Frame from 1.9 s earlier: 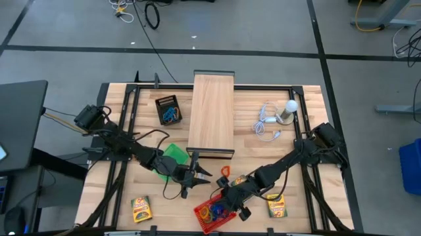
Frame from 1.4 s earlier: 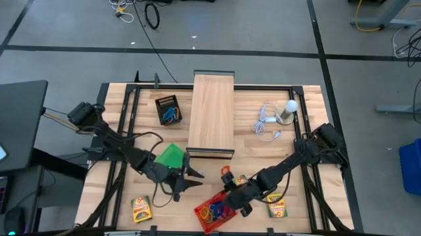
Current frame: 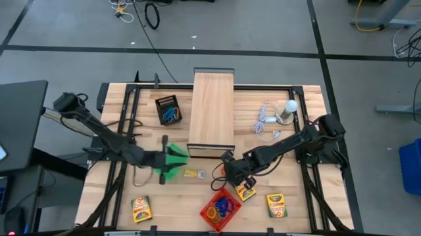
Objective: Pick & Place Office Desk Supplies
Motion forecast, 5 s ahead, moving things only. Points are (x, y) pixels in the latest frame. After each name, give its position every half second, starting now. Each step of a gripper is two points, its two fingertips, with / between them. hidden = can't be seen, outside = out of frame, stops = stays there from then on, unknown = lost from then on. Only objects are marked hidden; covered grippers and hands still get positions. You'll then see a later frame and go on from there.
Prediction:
orange-handled scissors: (226, 174) hidden hidden hidden hidden (214, 181) (224, 201) (226, 206) stops
robot's left gripper: (187, 157)/(187, 164) (181, 153)/(181, 159) (182, 149)/(182, 156) (182, 148)/(183, 154) (182, 148)/(183, 155) (183, 149)/(184, 156) (184, 150)/(184, 157) stops
robot's right gripper: (232, 176)/(227, 170) (230, 172)/(225, 168) (231, 173)/(229, 170) (227, 169)/(227, 169) (221, 167)/(221, 167) (216, 176)/(216, 176) (226, 205)/(226, 205) (231, 206)/(231, 206) (231, 206)/(227, 201) (236, 208)/(231, 200) (264, 198)/(262, 190)

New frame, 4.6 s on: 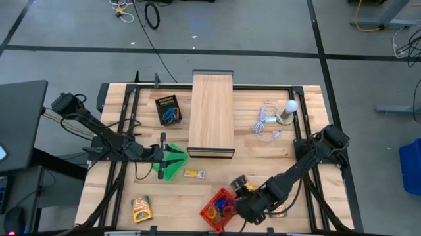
yellow crayon box: (276, 205) (276, 205) (277, 206) (279, 209) (280, 210) hidden hidden hidden hidden (252, 169) (229, 175)
robot's right gripper: (240, 206)/(236, 198) (268, 200)/(266, 192) (272, 203)/(269, 192) (274, 204)/(272, 197) (274, 200)/(274, 200) (269, 197)/(269, 196) (273, 188)/(273, 188) (271, 175)/(271, 175) (269, 167)/(269, 167) (255, 163)/(255, 163) (233, 170)/(233, 170)

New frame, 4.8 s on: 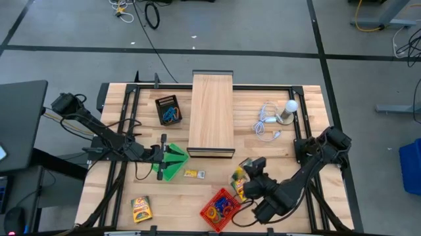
yellow crayon box: (241, 170) (210, 182) (194, 178) (182, 171) (175, 164) (173, 161) (173, 157) (172, 152) stops
robot's left gripper: (184, 155)/(183, 162) (181, 155)/(180, 161) (163, 165)/(162, 172) (161, 159)/(161, 165) (160, 153)/(161, 159) stops
robot's right gripper: (244, 166)/(244, 166) (214, 178)/(214, 178) (199, 174)/(199, 174) (184, 169)/(184, 169) (178, 159)/(178, 159) (171, 162)/(171, 162) (170, 158)/(170, 158) (173, 151)/(173, 151) stops

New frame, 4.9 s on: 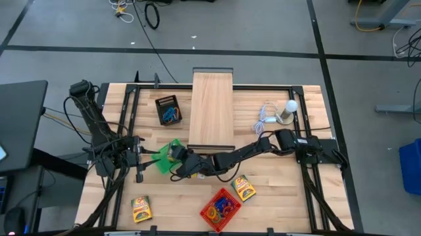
robot's left gripper: (160, 153)/(161, 160) (160, 153)/(161, 160) (160, 153)/(161, 160) (160, 153)/(161, 160) (160, 153)/(161, 160) (160, 153)/(161, 160) (161, 154)/(161, 161) (162, 157)/(162, 163) (170, 174)/(170, 175) (183, 174)/(183, 175) (177, 168)/(177, 168)
robot's right gripper: (175, 147)/(172, 145) (177, 163)/(177, 163) (179, 161)/(179, 161) (177, 162)/(177, 162) (174, 160)/(174, 160) (177, 159)/(177, 159) (185, 172)/(185, 172) (198, 173)/(198, 173) (215, 167)/(215, 167) (225, 157)/(225, 157) (228, 157)/(228, 157)

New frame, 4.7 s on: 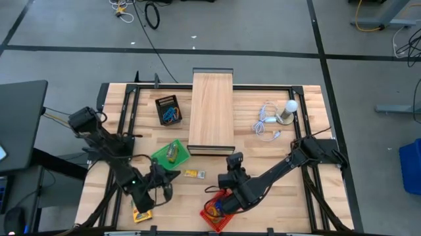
robot's left gripper: (181, 172)/(181, 172) (177, 168)/(177, 168) (172, 164)/(172, 164) (172, 164)/(172, 164) (170, 164)/(170, 164) (170, 162)/(170, 162) (167, 158)/(167, 158) (167, 154)/(167, 154) stops
robot's right gripper: (228, 157)/(228, 157) (228, 157)/(228, 157) (228, 157)/(228, 157) (228, 158)/(228, 158) (228, 158)/(228, 158) (228, 158)/(228, 158) (228, 159)/(228, 159) (208, 182)/(208, 182) (226, 176)/(222, 168) (252, 195)/(249, 185) (251, 200)/(248, 191)

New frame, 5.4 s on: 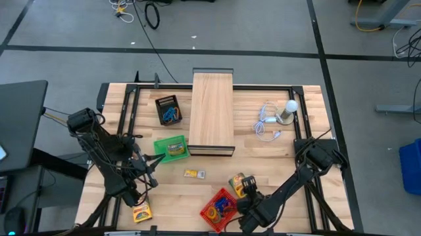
yellow crayon box: (241, 186) (239, 184) (243, 187) (246, 193) (247, 196) (247, 196) (247, 196) (247, 194) (251, 197) (252, 202) (243, 198)
robot's left gripper: (165, 154)/(166, 155) (165, 154)/(166, 155) (165, 154)/(166, 155) (165, 154)/(166, 155) (165, 154)/(166, 155) (165, 154)/(166, 155) (166, 154)/(166, 156) (166, 155)/(166, 156) (166, 155)/(166, 156) (166, 155)/(166, 156) (169, 162)/(170, 164)
robot's right gripper: (249, 194)/(247, 187) (247, 191)/(247, 191) (251, 191)/(251, 191) (251, 193)/(251, 193) (244, 209)/(244, 209) (249, 212)/(249, 203) (248, 211)/(247, 202) (247, 205)/(247, 205) (253, 204)/(253, 204) (252, 209)/(252, 209) (244, 207)/(244, 207)

